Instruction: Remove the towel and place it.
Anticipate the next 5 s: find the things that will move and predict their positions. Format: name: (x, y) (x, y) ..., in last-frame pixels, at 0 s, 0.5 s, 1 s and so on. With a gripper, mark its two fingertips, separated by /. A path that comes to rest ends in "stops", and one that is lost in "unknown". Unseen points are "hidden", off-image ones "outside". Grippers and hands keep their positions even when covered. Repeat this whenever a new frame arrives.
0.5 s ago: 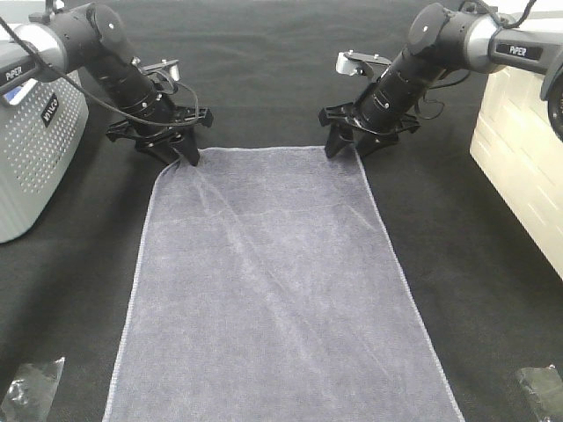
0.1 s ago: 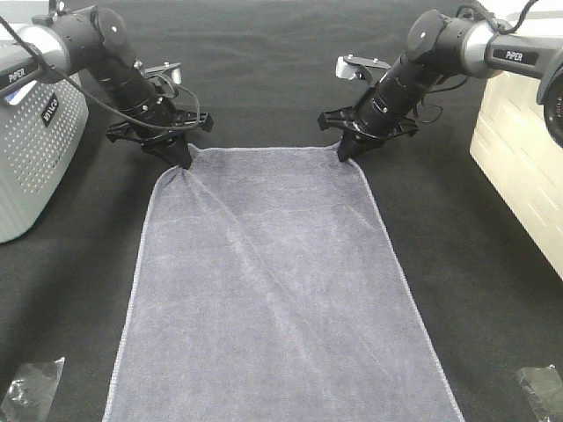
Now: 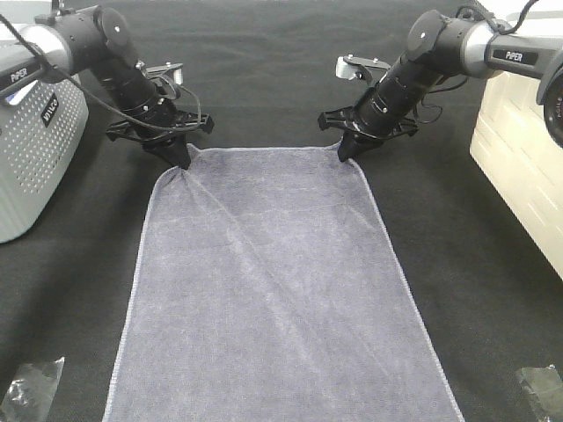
gray towel: (276, 301) (277, 298) (278, 294) (282, 281) (284, 272) (284, 268) (284, 269) (283, 273) (282, 277) stops
left gripper: (187, 168)/(183, 168) (189, 161)/(185, 161) (192, 152)/(188, 152) (201, 122)/(197, 122) (203, 99)/(199, 99) (202, 91)/(197, 91) (200, 95)/(196, 95) (200, 100)/(196, 100) (202, 102)/(197, 102) (205, 101)/(199, 101) (208, 100)/(197, 102)
right gripper: (340, 161)/(345, 161) (345, 148)/(349, 148) (350, 132)/(354, 132) (360, 101)/(364, 101) (364, 83)/(369, 83) (364, 75)/(368, 75) (363, 80)/(367, 80) (361, 91)/(366, 91) (360, 102)/(364, 102) (359, 101)/(364, 101) (354, 99)/(363, 101)

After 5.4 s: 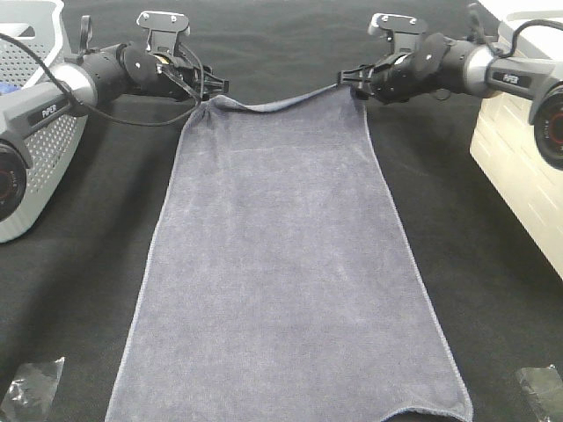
left gripper: (210, 98)/(192, 101) (210, 98)/(190, 100) (210, 97)/(189, 100) (204, 86)/(176, 84) (186, 44)/(137, 35) outside outside outside outside outside outside
right gripper: (356, 98)/(368, 99) (357, 103)/(370, 105) (355, 103)/(373, 107) (348, 82)/(382, 89) (360, 24)/(405, 33) outside outside outside outside outside outside

